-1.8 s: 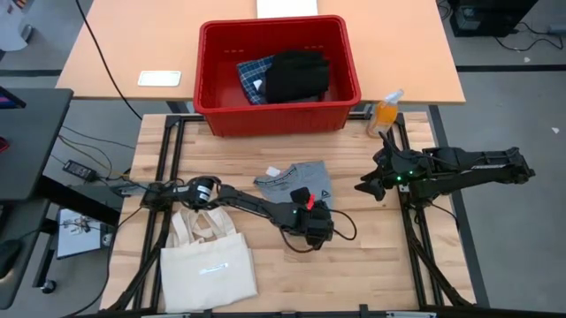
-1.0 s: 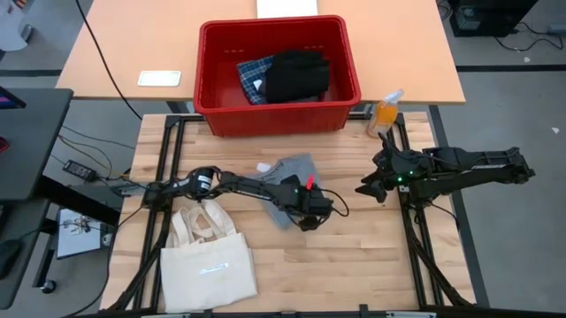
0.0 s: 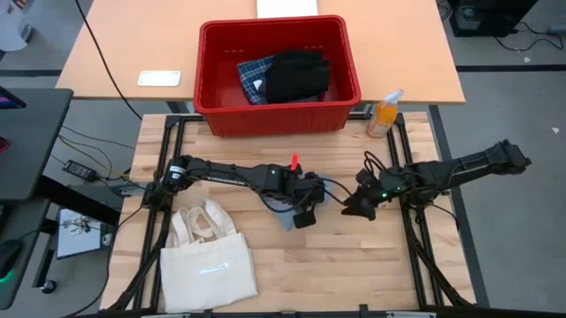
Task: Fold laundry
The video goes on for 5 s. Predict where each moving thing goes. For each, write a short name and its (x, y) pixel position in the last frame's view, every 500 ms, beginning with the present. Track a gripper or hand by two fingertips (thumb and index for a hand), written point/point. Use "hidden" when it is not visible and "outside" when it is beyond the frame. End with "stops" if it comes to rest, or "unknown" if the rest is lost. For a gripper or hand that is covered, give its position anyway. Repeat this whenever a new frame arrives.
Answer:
gray folded shirt: (298, 197) (303, 189) (309, 181) (306, 177) (307, 176) (310, 170) (319, 135) (310, 77) (299, 68) (290, 68) (296, 70)
hand on the right: outside outside outside outside outside outside outside outside outside (341, 260)/(317, 256) (353, 263)/(323, 256)
robot's left gripper: (308, 196)/(309, 199) (305, 188)/(306, 191) (306, 182)/(306, 186) (304, 174)/(304, 177) (317, 185)/(317, 188) (315, 194)/(320, 204) (296, 189)/(302, 200) (315, 172)/(316, 179) (310, 152)/(309, 153) (286, 139)/(286, 140) (261, 115)/(261, 115)
robot's right gripper: (342, 212)/(343, 204) (338, 193)/(337, 202) (334, 176)/(329, 190) (321, 169)/(317, 187) (309, 160)/(305, 173) (308, 155)/(307, 157) (319, 123)/(318, 124) (309, 63)/(309, 64) (292, 39)/(292, 40) (294, 52)/(295, 54) (303, 42)/(310, 50)

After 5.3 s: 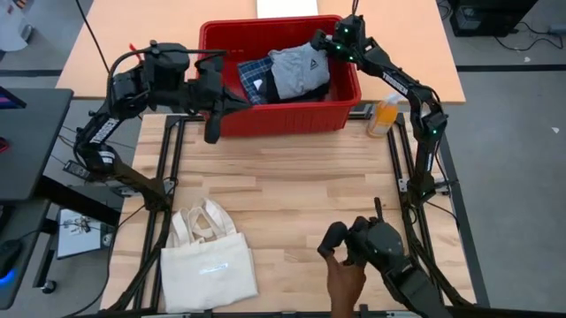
hand on the right: (361, 265)/(327, 255) (389, 295)/(357, 288) outside outside outside outside outside outside outside outside outside
robot's left gripper: (253, 106)/(253, 107) (241, 87)/(241, 87) (236, 101)/(236, 101) (214, 127)/(214, 127) (213, 145)/(213, 145) (203, 149)/(203, 149) (208, 157)/(208, 157) (218, 163)/(218, 164) stops
robot's right gripper: (310, 39)/(320, 46) (328, 32)/(341, 35) (354, 52)/(366, 46) (356, 98)/(366, 93) (345, 143)/(351, 142) (351, 150)/(356, 150) (352, 157)/(354, 158) (350, 164)/(350, 165) (348, 172)/(351, 160) stops

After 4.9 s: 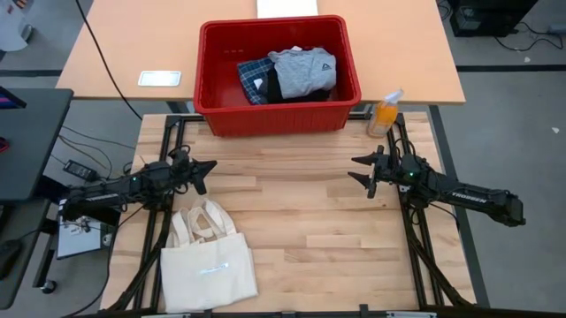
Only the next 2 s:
hand on the left: outside (1, 257)/(12, 256) (3, 243)/(18, 244) stops

